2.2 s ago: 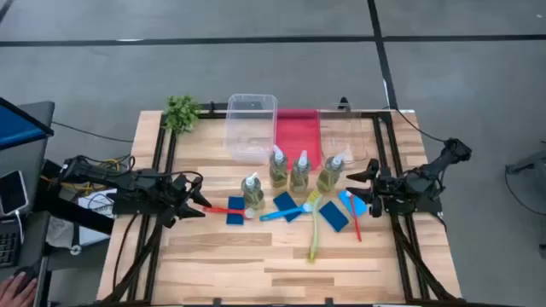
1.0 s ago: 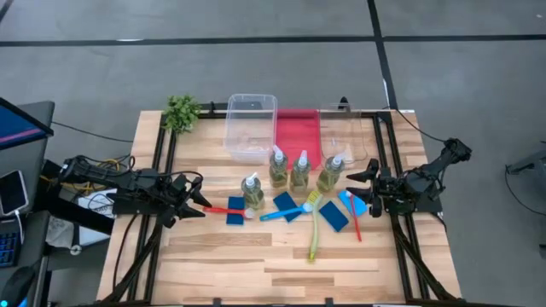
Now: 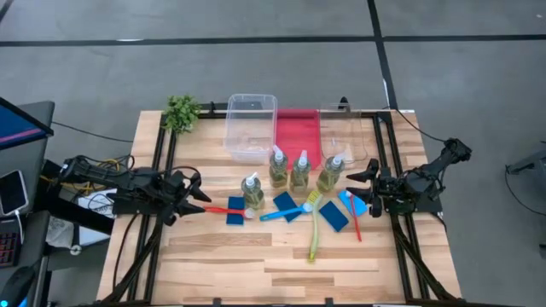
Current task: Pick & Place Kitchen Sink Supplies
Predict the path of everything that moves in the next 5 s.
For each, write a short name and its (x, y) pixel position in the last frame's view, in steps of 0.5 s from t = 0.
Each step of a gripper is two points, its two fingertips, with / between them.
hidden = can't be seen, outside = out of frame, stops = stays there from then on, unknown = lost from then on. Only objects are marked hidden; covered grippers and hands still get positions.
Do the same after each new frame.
robot's left gripper: (211, 202)/(206, 210) (213, 189)/(209, 198) (207, 183)/(202, 190) (208, 177)/(202, 183) (221, 180)/(219, 188) (240, 186)/(240, 197) (241, 180)/(242, 194) (243, 171)/(245, 185) (256, 175)/(256, 190) (258, 173)/(258, 188) (258, 177)/(258, 185)

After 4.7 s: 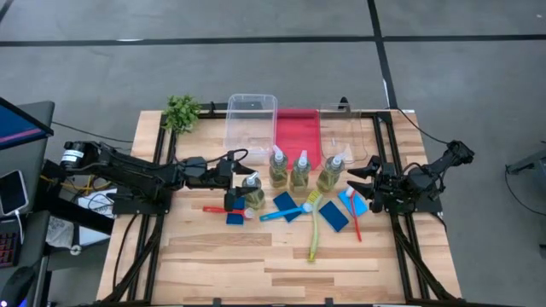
clear soap bottle with yellow liquid: (253, 193) (253, 192) (254, 192) (254, 191) (249, 187) (241, 179) (232, 170) (225, 156) (221, 134) (228, 116) (236, 106)
robot's left gripper: (258, 174)/(258, 188) (258, 177)/(258, 184) (258, 177)/(258, 184) (256, 174)/(255, 180) (248, 167)/(248, 174) (231, 157)/(230, 165) (213, 146)/(212, 153) (204, 131)/(204, 138) (193, 109)/(195, 116) (212, 90)/(216, 96) (232, 78)/(236, 83)

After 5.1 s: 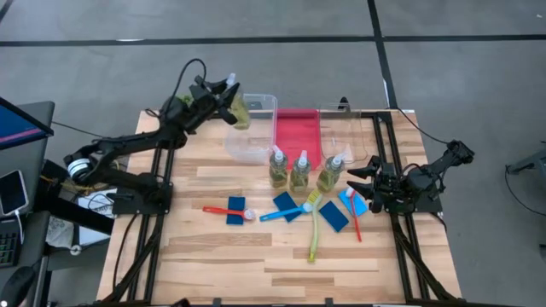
clear soap bottle with yellow liquid: (238, 105) (243, 104) (247, 108) stops
robot's left gripper: (235, 79)/(239, 83) (241, 81)/(244, 84) (245, 85)/(249, 88) (248, 88)/(252, 92) (248, 89)/(252, 93) (247, 89)/(252, 94) (245, 89)/(250, 94) (245, 90)/(251, 96) (242, 88)/(250, 97) (241, 94)/(247, 105) (260, 141)/(258, 153)

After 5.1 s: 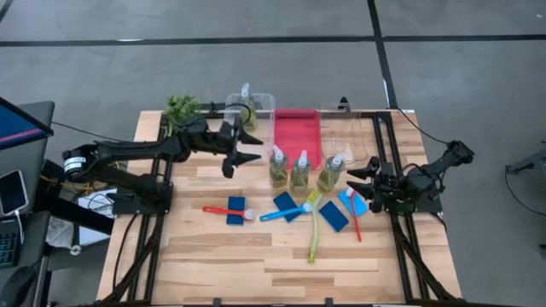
robot's left gripper: (263, 145)/(261, 157) (271, 154)/(270, 165) (271, 155)/(270, 166) (272, 154)/(270, 166) (272, 151)/(272, 162) (275, 152)/(275, 163) (279, 151)/(279, 162) stops

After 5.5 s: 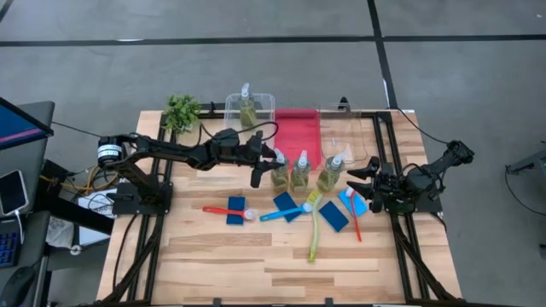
clear soap bottle with yellow liquid: (280, 171) (277, 169) (270, 157) (254, 135) (243, 113) (249, 116) (254, 120) (257, 123) (258, 125) stops
robot's left gripper: (284, 158)/(284, 165) (279, 153)/(279, 159) (268, 139)/(267, 146) (242, 113)/(243, 121) (234, 90)/(237, 96) (249, 94)/(252, 99) (256, 99)/(258, 104) (257, 102)/(260, 107) (257, 105)/(260, 111) (257, 104)/(261, 112) (259, 107)/(263, 116)

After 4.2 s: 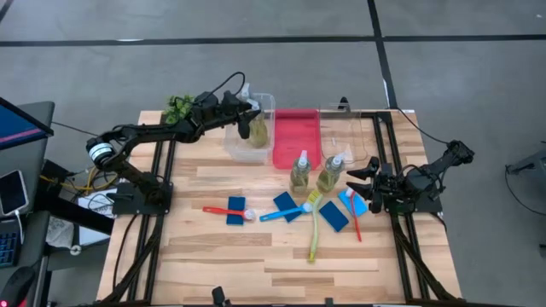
robot's left gripper: (257, 105)/(260, 111) (259, 106)/(263, 115) (258, 108)/(263, 118) (253, 109)/(257, 120) (250, 110)/(255, 120) (240, 108)/(245, 119) (247, 125)/(250, 137) (272, 149)/(271, 163) (287, 158)/(286, 171) (297, 156)/(296, 169) (302, 156)/(302, 169)

